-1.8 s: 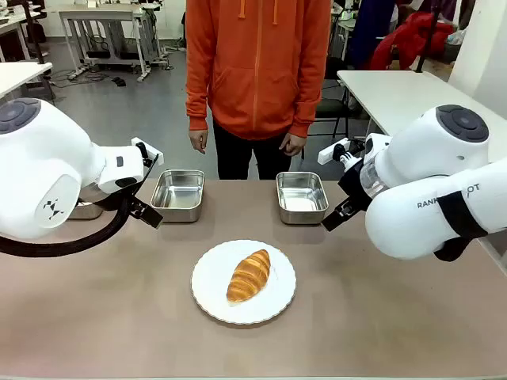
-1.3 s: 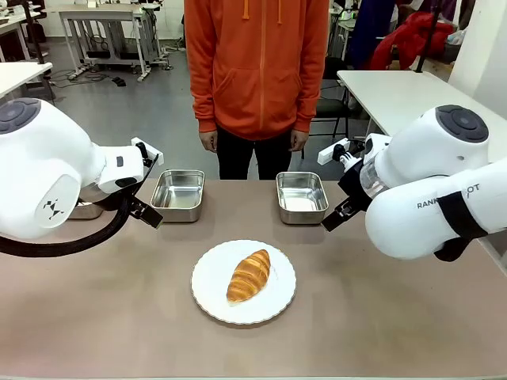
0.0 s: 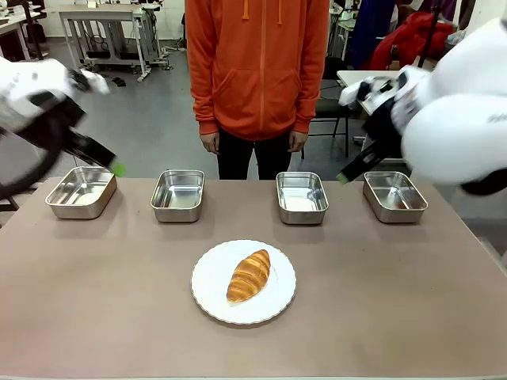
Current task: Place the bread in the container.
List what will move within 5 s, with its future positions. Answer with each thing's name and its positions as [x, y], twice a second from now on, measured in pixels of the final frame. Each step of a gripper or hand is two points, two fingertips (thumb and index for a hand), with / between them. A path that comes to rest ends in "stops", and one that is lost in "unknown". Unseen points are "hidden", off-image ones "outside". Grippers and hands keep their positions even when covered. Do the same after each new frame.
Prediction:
robot's left gripper: [118, 171]/[94, 159] [35, 170]/[31, 156] [39, 170]/[35, 155] outside outside outside outside stops
robot's right gripper: [372, 158]/[345, 176] [443, 140]/[426, 157] [441, 140]/[423, 158] [477, 129]/[459, 145] [504, 119]/[488, 132] stops

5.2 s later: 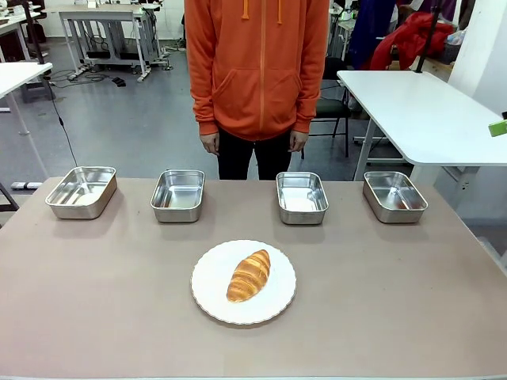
hand on the left: [217, 150]/[218, 155] [218, 150]/[219, 156] [219, 150]/[219, 156] [218, 152]/[219, 157] [217, 153]/[219, 158] [217, 152]/[219, 157] [214, 154]/[207, 164] [215, 152]/[208, 164] [217, 154]/[215, 161] [220, 149]/[220, 154] [224, 149]/[224, 154]
hand on the right: [291, 147]/[289, 152] [292, 147]/[290, 152] [292, 147]/[291, 152] [292, 149]/[291, 154] [292, 150]/[291, 155] [292, 150]/[291, 154] [293, 150]/[292, 154] [292, 150]/[290, 154] [292, 150]/[291, 154] [354, 160]/[370, 165] [366, 163]/[386, 168]

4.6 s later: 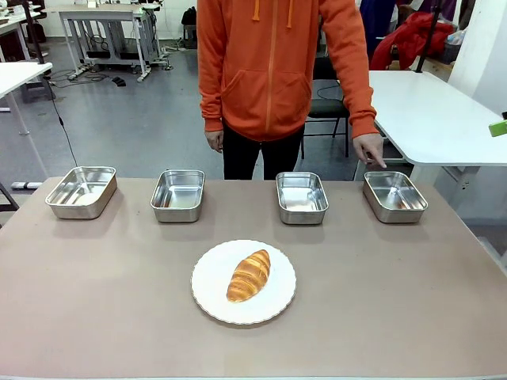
hand on the left: [221, 148]/[221, 153] [225, 149]/[225, 154] [229, 150]/[228, 155] [229, 151]/[228, 156] [211, 151]/[211, 156] [213, 154]/[213, 159] stops
robot's right gripper: [504, 120]/[490, 130] [504, 120]/[490, 130] [504, 120]/[490, 130] [503, 119]/[489, 130] [452, 89]/[425, 92] [357, 147]/[317, 143] [305, 190]/[263, 177] [306, 185]/[263, 173] [277, 225]/[234, 212] [266, 259]/[225, 246] [267, 276]/[228, 262]

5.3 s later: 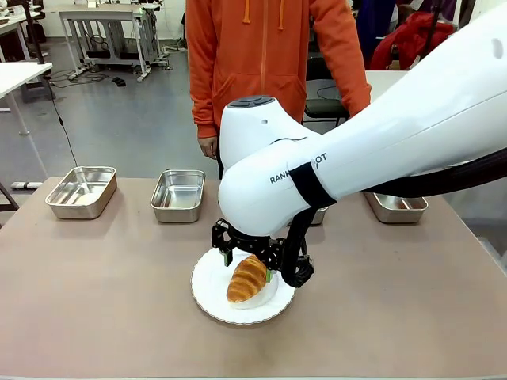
golden croissant: [249, 275] [249, 275] [249, 275] [247, 277] [244, 277] [282, 224] [347, 188] [362, 190] [364, 187] [389, 179] [402, 176]
robot's right gripper: [268, 280]/[231, 264] [266, 286]/[231, 269] [263, 292]/[234, 277] [261, 292]/[236, 278] [256, 289]/[239, 280] [276, 249]/[259, 242] [353, 199]/[334, 197] [369, 199]/[351, 198] [374, 194]/[356, 194] [421, 175]/[404, 175] [404, 182]/[390, 184]

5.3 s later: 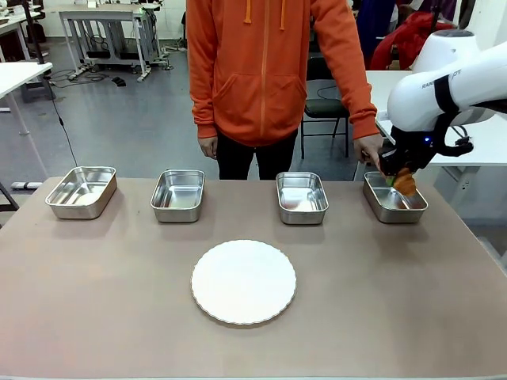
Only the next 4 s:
golden croissant: [400, 178] [396, 182] [395, 182] [394, 186] [391, 193] [389, 197] stops
hand on the right: [362, 162]/[383, 172] [362, 162]/[381, 171] [362, 162]/[380, 170] [362, 163]/[379, 169] [362, 163]/[378, 168] [343, 162]/[355, 166] [307, 156]/[310, 160] [295, 151]/[293, 156] [293, 151]/[292, 156]
robot's right gripper: [405, 182]/[390, 185] [401, 189]/[387, 192] [402, 184]/[384, 188] [413, 181]/[384, 186] [413, 181]/[383, 187] [412, 181]/[384, 187] [421, 169]/[387, 173] [421, 185]/[382, 190] [421, 189]/[382, 195]

